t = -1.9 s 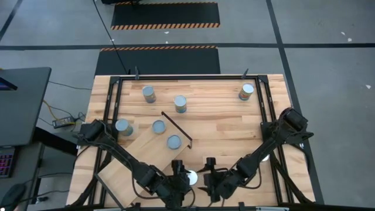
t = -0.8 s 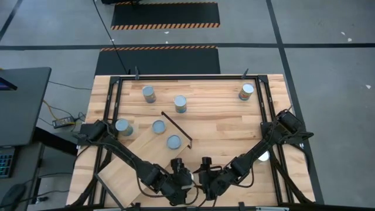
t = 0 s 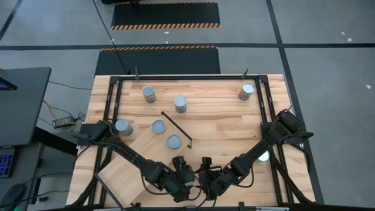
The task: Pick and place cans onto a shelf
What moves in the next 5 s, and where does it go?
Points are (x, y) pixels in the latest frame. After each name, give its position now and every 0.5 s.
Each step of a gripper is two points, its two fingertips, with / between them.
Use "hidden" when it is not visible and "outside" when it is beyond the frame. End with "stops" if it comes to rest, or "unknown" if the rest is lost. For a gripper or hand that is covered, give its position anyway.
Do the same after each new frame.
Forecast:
tall can with green and blue label: (182, 185) (163, 201) (161, 205) (168, 206) stops
robot's left gripper: (190, 170)/(192, 186) (188, 172)/(189, 187) (177, 182)/(180, 199) (167, 199)/outside (165, 197)/outside (167, 193)/(174, 207) (172, 205)/outside outside outside (169, 203)/outside (169, 197)/outside

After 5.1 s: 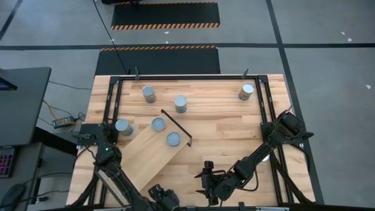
tall can with green and blue label: (167, 205) (167, 205) (167, 205) (167, 205) (166, 205) (165, 205) (163, 205) (161, 205) (156, 204) stops
robot's left gripper: (167, 196)/outside (169, 195)/(175, 210) (168, 195)/(176, 210) (167, 195)/(175, 209) (166, 194)/(174, 207) (166, 195)/(170, 203) (169, 190)/(175, 200) (157, 205)/outside outside outside (152, 208)/(163, 210)

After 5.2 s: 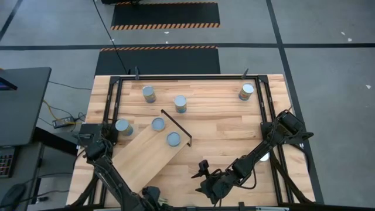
tall can with green and blue label: (158, 203) (159, 203) (161, 203) (162, 203) (162, 203) (163, 203) (164, 202) (167, 198) (169, 195) (171, 188) (172, 181)
robot's left gripper: (151, 207)/(164, 210) (151, 205)/(164, 209) (158, 201)/(171, 206) (160, 198)/(172, 203) (162, 196)/(173, 202) (161, 196)/(174, 203) (162, 195)/(176, 203) (162, 192)/(176, 199) (174, 187)/(185, 195) (191, 188)/(195, 205) (173, 169)/(180, 184)
robot's right gripper: (195, 190)/(192, 178) (195, 190)/(191, 178) (195, 190)/(191, 178) (195, 190)/(192, 178) (195, 190)/(192, 178) (195, 190)/(192, 178) (195, 190)/(192, 178) (196, 190)/(192, 178) (202, 192)/(197, 181) (208, 199)/(203, 188) (208, 200)/(203, 188)

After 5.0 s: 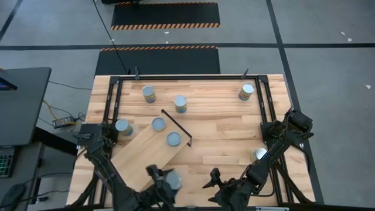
tall can with green and blue label: (172, 181) (152, 160) (149, 156) (156, 156) (154, 147) (145, 140) stops
robot's left gripper: (173, 169)/(180, 184) (149, 148)/(157, 164) (147, 138)/(154, 151) (157, 154)/(159, 171) (158, 137)/(156, 153) (149, 129)/(146, 145) (150, 131)/(147, 146) (150, 130)/(147, 147) (150, 129)/(147, 146) (135, 110)/(135, 127) (118, 107)/(124, 120)
robot's right gripper: (208, 200)/(203, 188) (204, 197)/(198, 185) (192, 187)/(189, 175) (185, 180)/(182, 167) (183, 180)/(181, 167) (177, 169)/(176, 156) (177, 171)/(176, 158) (177, 168)/(177, 155) (177, 168)/(177, 155) (187, 163)/(186, 150) (192, 149)/(194, 136)

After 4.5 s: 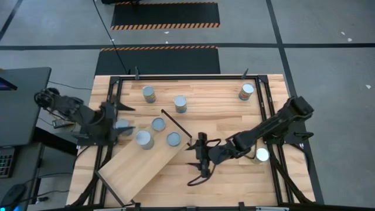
tall can with green and blue label: (124, 127) (124, 127) (124, 127) (124, 127) (124, 127) (124, 128) (123, 127) (124, 126) (124, 123) (127, 118) (131, 116)
robot's left gripper: (135, 110)/(135, 127) (118, 107)/(124, 120) (121, 118)/(125, 130) (123, 120)/(125, 131) (121, 122)/(123, 132) (122, 125)/(122, 134) (124, 127)/(125, 132) (125, 126)/(125, 126) (121, 123)/(121, 123) (124, 118)/(124, 118) (126, 113)/(126, 113)
robot's right gripper: (187, 163)/(186, 150) (192, 149)/(194, 136) (190, 147)/(191, 134) (190, 148)/(191, 135) (191, 148)/(192, 135) (191, 148)/(192, 135) (191, 148)/(192, 135) (191, 148)/(192, 135) (191, 148)/(192, 135) (190, 146)/(191, 133) (192, 142)/(193, 129)

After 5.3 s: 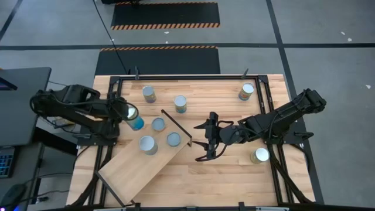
tall can with green and blue label: (149, 145) (149, 145) (151, 147) (153, 148) (153, 148) (153, 148) (153, 149) (154, 149) (156, 150) stops
tall can with green and blue label: (133, 120) (134, 132) (137, 136) (139, 138) (140, 137) (141, 137) (142, 138) (143, 138) stops
robot's left gripper: (128, 119)/(128, 119) (130, 134)/(130, 134) (137, 142)/(137, 142) (139, 145)/(139, 145) (141, 142)/(141, 145) (152, 145)/(151, 148) (157, 146)/(156, 148) (160, 149)/(159, 151) (157, 145)/(156, 148) (141, 135)/(141, 136) (143, 132)/(143, 133)
robot's right gripper: (193, 141)/(194, 128) (192, 141)/(194, 128) (193, 141)/(194, 128) (184, 144)/(186, 131) (169, 147)/(169, 134) (175, 150)/(175, 136) (185, 157)/(184, 143) stops

